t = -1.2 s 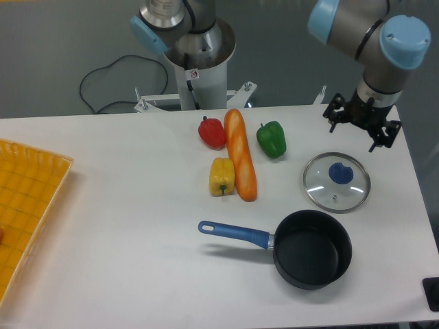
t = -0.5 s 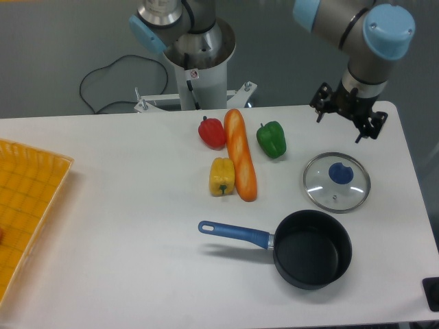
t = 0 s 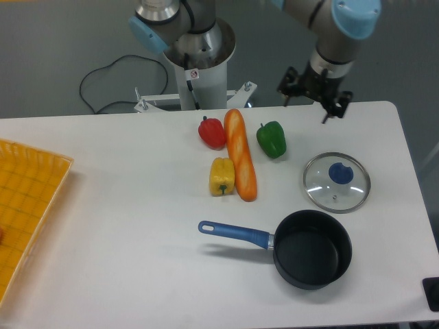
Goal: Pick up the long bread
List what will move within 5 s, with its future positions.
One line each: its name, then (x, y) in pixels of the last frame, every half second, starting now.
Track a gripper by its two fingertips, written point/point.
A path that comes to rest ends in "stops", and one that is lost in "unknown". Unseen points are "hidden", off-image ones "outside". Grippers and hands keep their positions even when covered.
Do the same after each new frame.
long orange bread loaf: (241, 155) (241, 155) (241, 155) (241, 155) (241, 155) (241, 155) (241, 155) (242, 154) (243, 151) (245, 146) (252, 136)
gripper: (325, 119)/(289, 104) (280, 120)/(247, 108) (271, 139)/(238, 131) (268, 150)/(237, 143) (266, 159)/(236, 151) (265, 165)/(236, 157) (262, 169)/(237, 161) (256, 169)/(243, 164) (253, 168)/(246, 165) (253, 160)/(246, 157) (260, 146)/(253, 144)

